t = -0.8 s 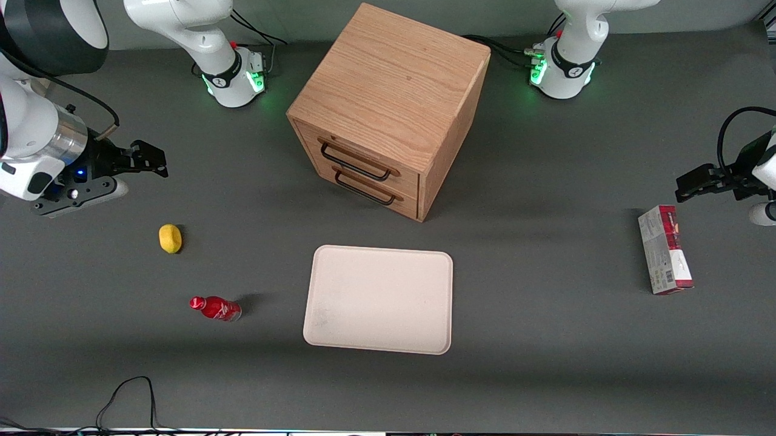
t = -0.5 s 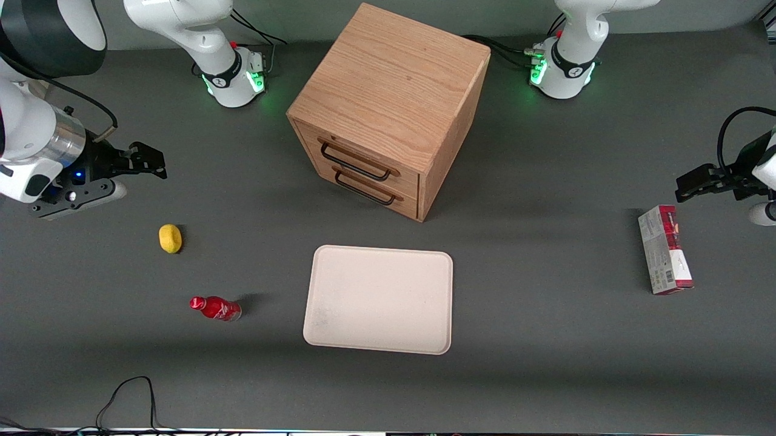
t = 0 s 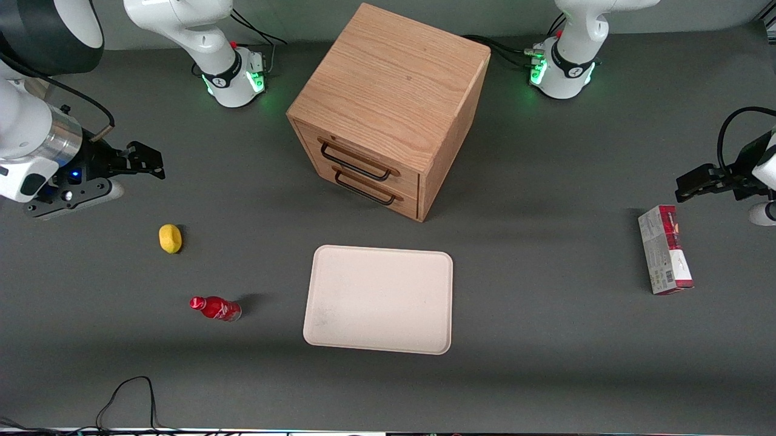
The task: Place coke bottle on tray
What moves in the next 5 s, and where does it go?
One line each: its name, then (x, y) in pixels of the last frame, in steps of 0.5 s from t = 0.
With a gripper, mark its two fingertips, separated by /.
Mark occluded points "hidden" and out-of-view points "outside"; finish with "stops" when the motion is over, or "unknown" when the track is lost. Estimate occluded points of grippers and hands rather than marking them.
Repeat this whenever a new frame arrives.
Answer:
red coke bottle: (217, 308) (217, 308) (217, 308) (217, 308) (217, 308) (217, 308) (217, 308) (217, 308) (217, 308) (202, 286) (174, 246)
gripper: (118, 190)/(162, 176) (115, 225)/(161, 212) (137, 266)/(181, 254) (169, 299)/(208, 289) (179, 308)/(217, 298) (172, 307)/(209, 298) (180, 305)/(215, 296) (187, 303)/(212, 297) (196, 301)/(208, 298) (189, 281)/(201, 278) (139, 230)/(154, 227)

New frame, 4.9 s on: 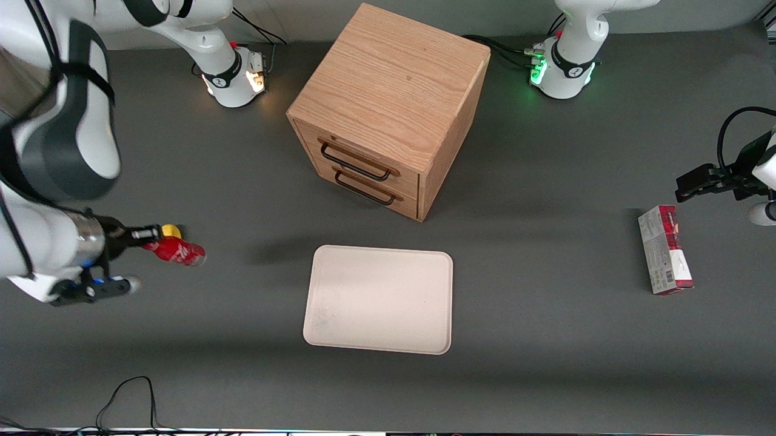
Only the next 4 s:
red coke bottle: (176, 251) (163, 217) (215, 252) (285, 306) (302, 315) (315, 322) stops
gripper: (147, 239)/(161, 236) (127, 198)/(142, 195) (176, 211)/(191, 210) (272, 285)/(284, 289) (295, 300)/(306, 306) (308, 300)/(317, 307) (306, 301)/(317, 311) (290, 298)/(317, 322) (239, 273)/(275, 287)

